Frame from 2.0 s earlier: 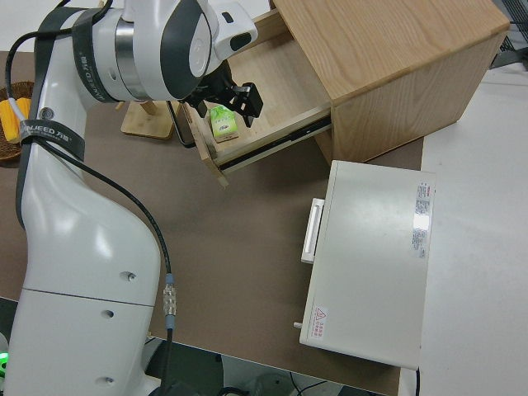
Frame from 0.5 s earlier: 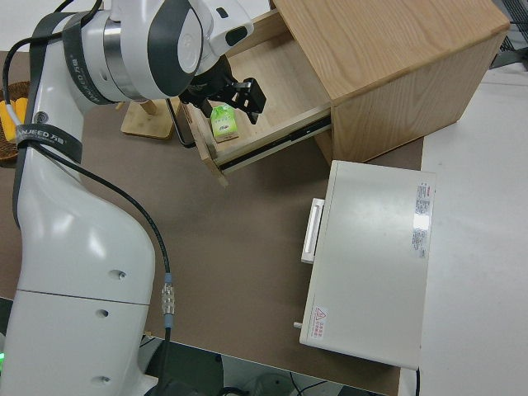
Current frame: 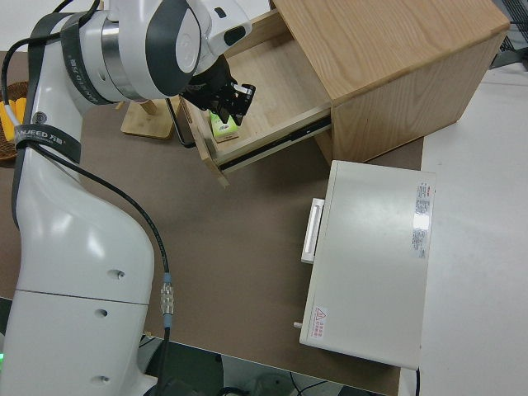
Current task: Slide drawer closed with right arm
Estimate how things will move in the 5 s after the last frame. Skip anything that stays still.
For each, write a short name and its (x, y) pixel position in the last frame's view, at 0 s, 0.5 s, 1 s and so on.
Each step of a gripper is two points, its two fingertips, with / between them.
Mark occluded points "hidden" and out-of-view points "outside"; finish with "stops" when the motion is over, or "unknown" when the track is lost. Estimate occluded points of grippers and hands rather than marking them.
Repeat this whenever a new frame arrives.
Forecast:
wooden drawer with black handle: (248, 90) (248, 90) (248, 90) (248, 90) (248, 90) (248, 90) (248, 90) (248, 90) (252, 88) (264, 83) (278, 76)
small green box: (224, 122) (224, 122) (224, 122) (224, 122) (224, 122) (224, 122) (224, 122) (224, 122) (227, 121) (239, 115) (252, 109)
black robot gripper: (224, 122)/(238, 125) (216, 118)/(225, 120) (208, 115)/(212, 116) (183, 124)/(187, 124) (158, 134)/(163, 132) (135, 143)/(140, 139) (147, 142)/(152, 139) (159, 142)/(164, 139) (172, 140)/(177, 137) (187, 132)/(192, 129) (203, 125)/(208, 121)

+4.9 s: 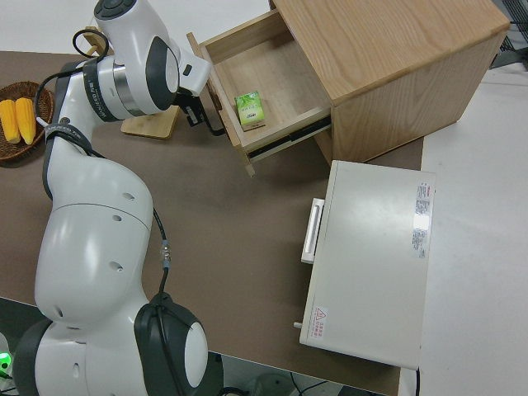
wooden drawer with black handle: (276, 78) (295, 69) (314, 60) (333, 51) (349, 44) (353, 42) stops
small green box: (250, 111) (268, 102) (287, 94) (304, 86) hidden hidden hidden hidden hidden hidden hidden
black robot gripper: (200, 125)/(205, 122) (222, 121)/(227, 117) (244, 116)/(248, 113) (265, 111)/(270, 108) (285, 110)/(290, 107) (289, 110)/(294, 106) (264, 113)/(269, 110) (234, 117)/(237, 114) (208, 121)/(211, 118) (214, 123)/(218, 122) (220, 125)/(224, 125)

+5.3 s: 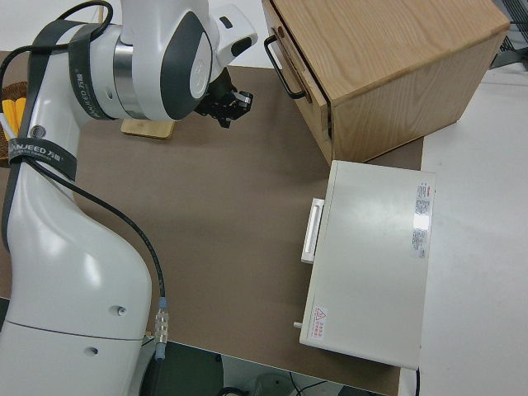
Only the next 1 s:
black robot gripper: (223, 126)/(228, 127) (211, 125)/(233, 128) (200, 118)/(244, 121)

